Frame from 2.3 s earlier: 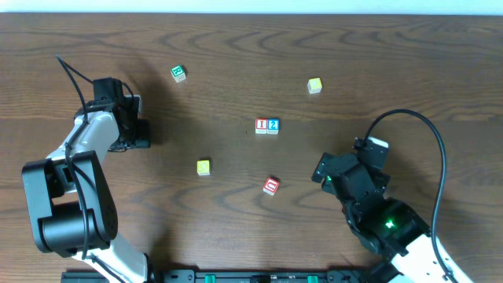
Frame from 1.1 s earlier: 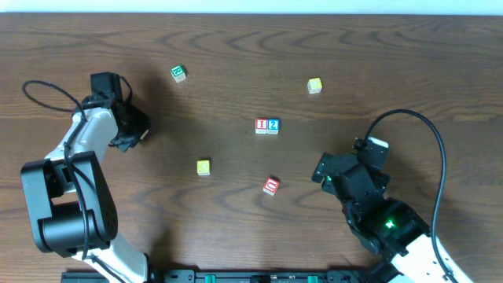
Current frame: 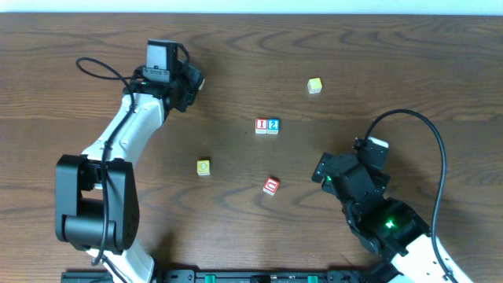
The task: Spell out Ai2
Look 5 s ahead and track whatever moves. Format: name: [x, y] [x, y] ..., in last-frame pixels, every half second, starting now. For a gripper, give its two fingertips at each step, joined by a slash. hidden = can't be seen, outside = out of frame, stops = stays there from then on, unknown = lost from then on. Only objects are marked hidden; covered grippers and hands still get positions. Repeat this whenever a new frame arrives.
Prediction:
robot's left gripper: [196, 84]/[200, 75] [215, 95]/[220, 86] [221, 112]/[224, 102] [232, 120]/[234, 110] [240, 125]/[241, 116] [244, 125]/[246, 116] [243, 127]/[245, 118] [246, 129]/[248, 119] [248, 129]/[249, 120] [247, 131]/[248, 121] [247, 134]/[250, 117]

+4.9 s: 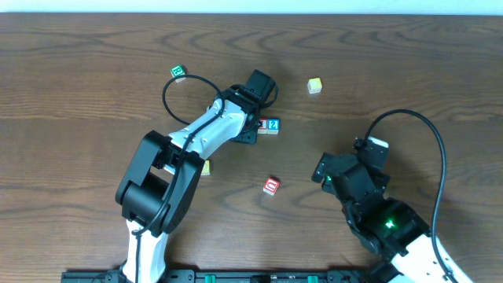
robot's left gripper: [247, 134]/[249, 118] [239, 145]/[244, 113] [196, 100]/[200, 92] [207, 104]/[207, 104] [231, 136]/[232, 136] [243, 137]/[244, 137] [243, 139]/[244, 140] [245, 137]/[246, 137] [248, 136]/[248, 136] [249, 134]/[249, 134] [233, 132]/[234, 132]

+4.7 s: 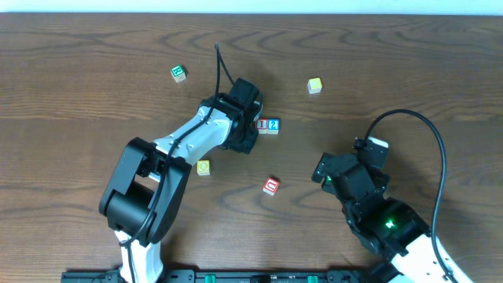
robot's left gripper: [244, 141]/[245, 141] [228, 121]/[228, 121] [231, 119]/[231, 119] [234, 122]/[235, 122] [239, 122]/[240, 122] [241, 123]/[242, 123] [242, 126]/[242, 126] [242, 126]/[243, 126] [243, 126]/[244, 126] [219, 126]/[219, 126] [120, 53]/[168, 49]

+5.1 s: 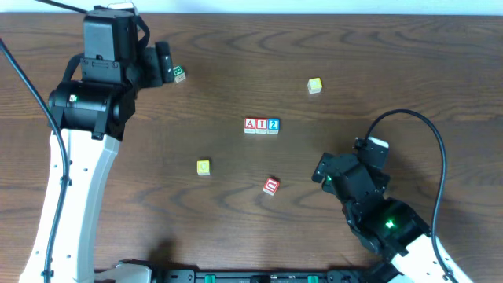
robot's left gripper: [112, 57]/[161, 54] [68, 120]/[124, 112] [86, 184]/[132, 171] [107, 202]/[146, 191] [110, 205]/[148, 193] stops
robot's right gripper: [325, 156]/[364, 170] [325, 156]/[364, 170] [325, 156]/[364, 170] [325, 156]/[364, 170] [325, 156]/[364, 170] [325, 156]/[364, 170] [325, 156]/[364, 170] [347, 165]/[391, 171] [352, 185]/[394, 187] [349, 188]/[390, 188] [345, 193]/[385, 192]

